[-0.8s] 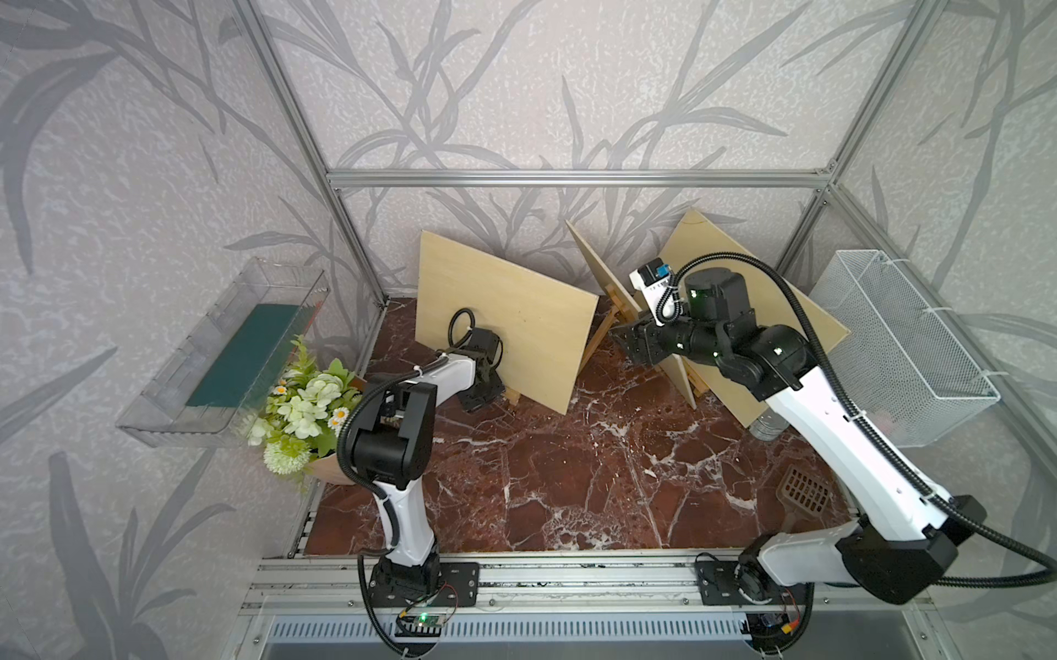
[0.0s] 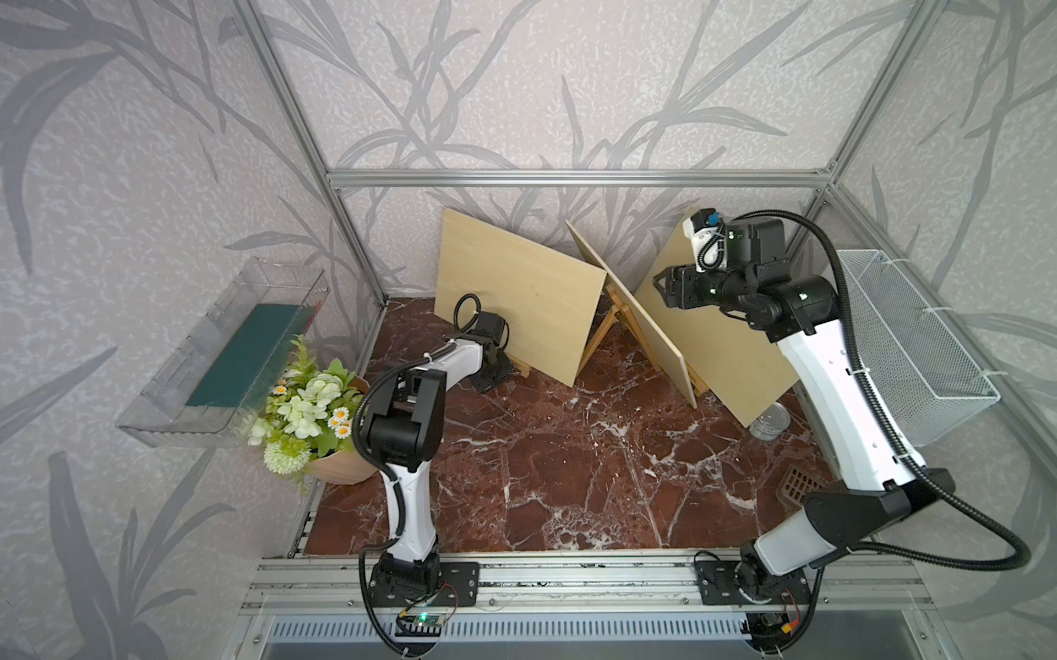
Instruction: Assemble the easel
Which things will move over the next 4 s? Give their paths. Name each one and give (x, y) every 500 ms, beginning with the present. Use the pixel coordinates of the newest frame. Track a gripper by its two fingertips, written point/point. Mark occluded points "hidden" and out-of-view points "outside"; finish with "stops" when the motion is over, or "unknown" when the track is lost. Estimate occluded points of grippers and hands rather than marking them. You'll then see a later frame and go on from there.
plywood board: (637, 315) (636, 315) (629, 318) (596, 328) (583, 332) stops
small wooden easel: (623, 328) (621, 328) (616, 330) (595, 342) (586, 346) stops
robot's left gripper: (498, 379)/(499, 379) (465, 381)/(466, 380) (446, 385)/(446, 385) (437, 389)/(437, 388) (404, 414)/(423, 401) (376, 432)/(417, 409) (382, 414)/(421, 397) (397, 391)/(437, 379) (403, 393)/(443, 382)
robot's right gripper: (654, 281)/(685, 276) (646, 327)/(670, 328) (640, 341)/(661, 342) (615, 356)/(635, 357) (632, 379)/(658, 378) (667, 393)/(710, 390) (686, 397)/(729, 395) (683, 386)/(724, 384) (682, 386)/(722, 384)

